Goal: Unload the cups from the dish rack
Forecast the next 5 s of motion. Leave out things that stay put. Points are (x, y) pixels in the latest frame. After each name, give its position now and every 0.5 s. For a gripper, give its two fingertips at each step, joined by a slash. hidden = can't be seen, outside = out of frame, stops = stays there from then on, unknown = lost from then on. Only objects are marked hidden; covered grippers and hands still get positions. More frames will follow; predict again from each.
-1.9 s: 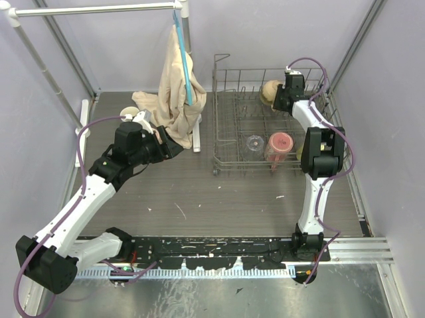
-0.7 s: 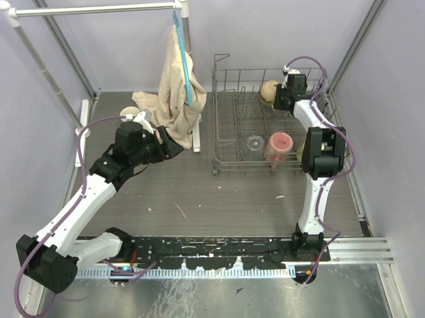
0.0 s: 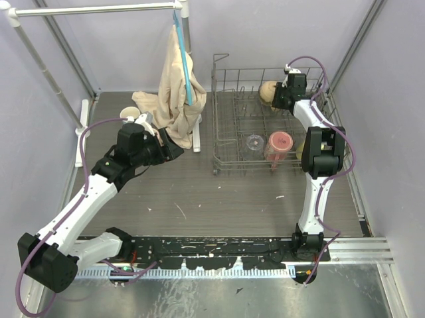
right gripper: (272, 107)/(275, 94) (271, 105)/(274, 93) (270, 104)/(273, 92) (272, 99)/(275, 86) (274, 100)/(277, 87) (278, 101)/(281, 87) (282, 100)/(285, 87) (279, 105)/(281, 93) (276, 108)/(279, 96) stops

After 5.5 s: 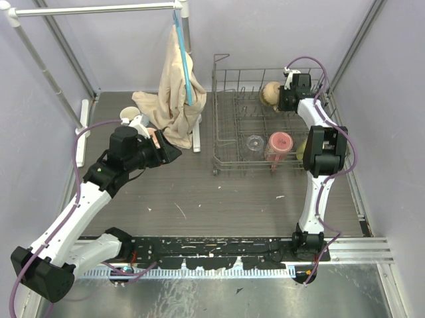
right gripper: (278, 110)/(280, 100) (278, 109)/(280, 98) (277, 106)/(280, 93) (279, 93)/(271, 89) (278, 97)/(268, 94) (276, 101)/(266, 97) (275, 100)/(265, 97) (273, 100)/(265, 96) (271, 100)/(263, 97) (274, 99)/(265, 95) (281, 105)/(270, 100)

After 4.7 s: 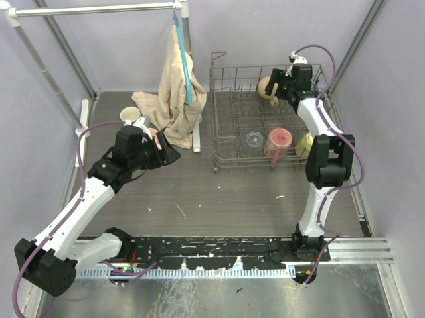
right gripper: (276, 97)/(266, 93) (284, 109)/(272, 104) (281, 139)/(268, 135) (282, 146)/(267, 143) (288, 141)/(269, 137) (290, 141)/(269, 138) (289, 145)/(269, 142) (288, 146)/(270, 144) (288, 144)/(270, 142) (289, 139)/(270, 137) (290, 134)/(270, 133)

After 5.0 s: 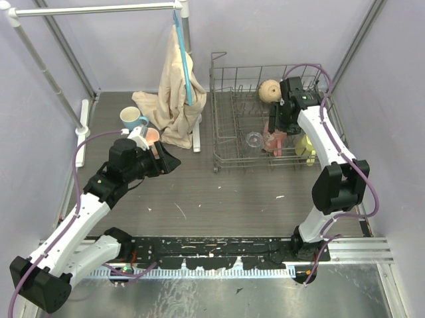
pink patterned mug: (275, 136) (274, 136) (274, 136) (274, 136) (274, 135) (274, 135) (274, 135) (275, 135) (275, 136) (279, 131) (285, 118)
right gripper: (290, 134)/(270, 133) (290, 140)/(272, 138) (288, 146)/(270, 144) (284, 146)/(268, 145) (280, 149)/(268, 149) (278, 151)/(269, 150) (276, 151)/(269, 150) (276, 151)/(270, 150) (276, 152)/(271, 151) (280, 148)/(275, 147) (285, 140)/(280, 138)

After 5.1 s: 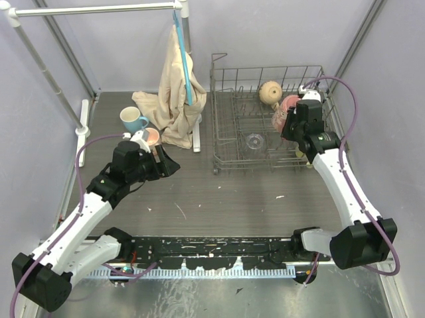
pink patterned mug: (286, 115) (281, 108) (260, 116) (239, 125) (220, 132) (203, 138) (198, 139) (194, 140) (185, 138) (161, 131) (115, 125)
left gripper: (180, 167)/(172, 159) (182, 166)/(174, 158) (190, 156)/(181, 150) (193, 147)/(186, 142) (193, 144)/(187, 139) (192, 145)/(187, 138) (188, 147)/(184, 141) (184, 150)/(180, 143) (176, 148)/(172, 141) (152, 141)/(150, 135) (105, 137)/(109, 132)
right gripper: (286, 138)/(281, 136) (280, 132)/(275, 125) (257, 136)/(253, 131) (237, 146)/(234, 142) (220, 153)/(217, 149) (204, 158)/(202, 154) (201, 159)/(200, 155) (198, 160)/(197, 156) (202, 161)/(204, 154) (217, 159)/(223, 150) (227, 165)/(238, 156)

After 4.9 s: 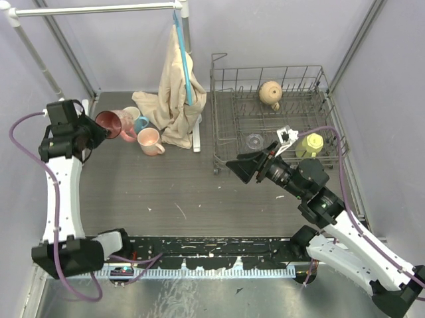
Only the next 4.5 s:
pink patterned mug: (116, 125) (106, 129) (110, 129) stops
left gripper: (106, 137)/(110, 132) (98, 136)/(103, 130) (102, 135)/(107, 127) (102, 135)/(107, 128) (101, 135)/(108, 125) (96, 132)/(108, 117) (128, 134)/(138, 122) (144, 144)/(153, 134) (146, 148)/(153, 138) (146, 148)/(154, 138)
right gripper: (226, 164)/(237, 156) (229, 171)/(241, 162) (230, 170)/(242, 161) (228, 169)/(241, 161) (227, 169)/(240, 161) (227, 168)/(240, 160) (237, 159)/(237, 143) (253, 140)/(239, 137) (259, 140)/(241, 138) (260, 142)/(240, 140)

